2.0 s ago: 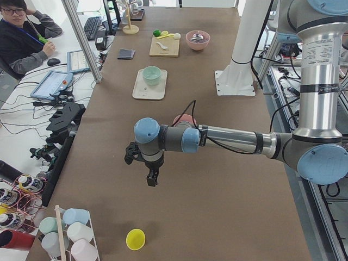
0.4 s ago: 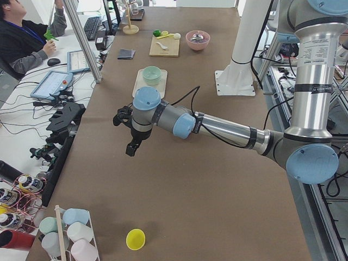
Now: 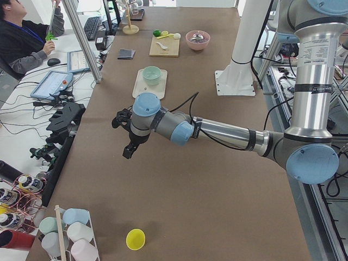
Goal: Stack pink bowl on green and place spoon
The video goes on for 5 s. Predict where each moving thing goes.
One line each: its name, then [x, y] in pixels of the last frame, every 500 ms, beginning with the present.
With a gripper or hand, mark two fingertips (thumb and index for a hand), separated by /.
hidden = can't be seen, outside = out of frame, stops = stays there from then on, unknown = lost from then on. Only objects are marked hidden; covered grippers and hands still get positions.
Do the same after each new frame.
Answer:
small pink bowl: hidden [185, 124] [185, 124] [185, 124] [185, 124] [185, 124] [184, 123] [179, 114] [169, 97] [158, 76] [150, 69]
robot's left gripper: [129, 157]/[141, 142] [138, 153]/[149, 138] [160, 145]/[167, 129] [168, 142]/[175, 129] [176, 136]/[181, 126] [179, 133]/[181, 129] [180, 131]/[180, 131] [178, 122]/[178, 122] [165, 101]/[166, 101] [154, 79]/[154, 79] [145, 72]/[145, 72]
robot's right gripper: [174, 3]/outside [174, 5]/[173, 1] [174, 13]/[173, 8] [174, 20]/[174, 15] stops

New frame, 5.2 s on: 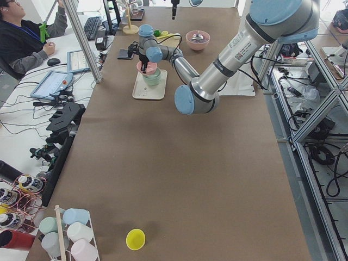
hand on the right: [58, 2]/[57, 0] [56, 2]/[55, 0] [54, 1]/[52, 0] [52, 1]/[51, 0] [50, 1]/[49, 0] [48, 1]/[46, 0] [46, 1]/[44, 0] stops
robot's left gripper: [144, 73]/[145, 73] [148, 74]/[148, 74] [148, 77]/[148, 77] [149, 78]/[149, 77] [149, 78]/[150, 78] [146, 80]/[149, 73] [141, 90]/[146, 78] [129, 122]/[139, 110] [114, 166]/[128, 152] [113, 176]/[129, 162] [114, 176]/[129, 162]
robot's right gripper: [174, 22]/[174, 16] [174, 22]/[174, 16] [174, 22]/[174, 16] [174, 22]/[174, 16] [174, 22]/[174, 16] [173, 22]/[173, 16] [172, 24]/[172, 19] [167, 32]/[169, 26] [159, 41]/[163, 36] [157, 45]/[162, 40] [159, 48]/[164, 44]

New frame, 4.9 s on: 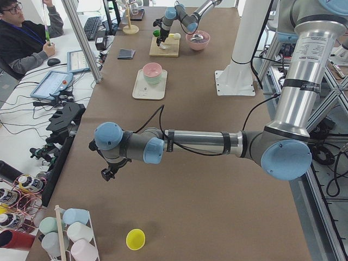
white spoon: [163, 46] [163, 46] [163, 46] [159, 46] [154, 49] [152, 57] [150, 65] [151, 68] [151, 69] [150, 67] [149, 66]
hand on the right: [45, 2]/[42, 0] [44, 2]/[42, 0] [44, 2]/[41, 0] [43, 2]/[40, 0] [39, 4]/[36, 1] [33, 8]/[30, 5] [28, 12]/[24, 9] stops
robot's left gripper: [114, 176]/[129, 162] [113, 176]/[129, 162] [113, 176]/[129, 161] [114, 177]/[129, 162] [114, 177]/[129, 162] [115, 178]/[130, 163] [116, 178]/[131, 164] [116, 179]/[131, 164] [116, 179]/[131, 164] [116, 179]/[131, 164] [122, 184]/[132, 165]
robot's right gripper: [158, 48]/[164, 44] [159, 48]/[163, 45] [160, 47]/[162, 46] [156, 46]/[157, 45] [151, 49]/[152, 48] [147, 57]/[148, 57] [146, 66]/[147, 65] [148, 68]/[149, 67] [147, 68]/[150, 65] [143, 65]/[150, 59] [142, 49]/[147, 43]

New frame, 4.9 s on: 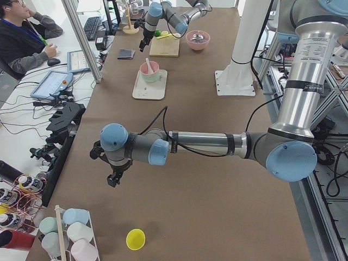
robot's left gripper: [119, 182]/[130, 165] [143, 189]/[145, 168] [154, 187]/[156, 168] [161, 180]/[163, 162] [159, 173]/[161, 155] [161, 187]/[165, 168] [171, 196]/[174, 176] [171, 193]/[175, 173] [170, 191]/[174, 171] stops
robot's right gripper: [142, 52]/[147, 46] [145, 36]/[148, 30] [153, 24]/[154, 18] [166, 14]/[166, 9] [177, 11]/[177, 6] [188, 11]/[187, 7] stops

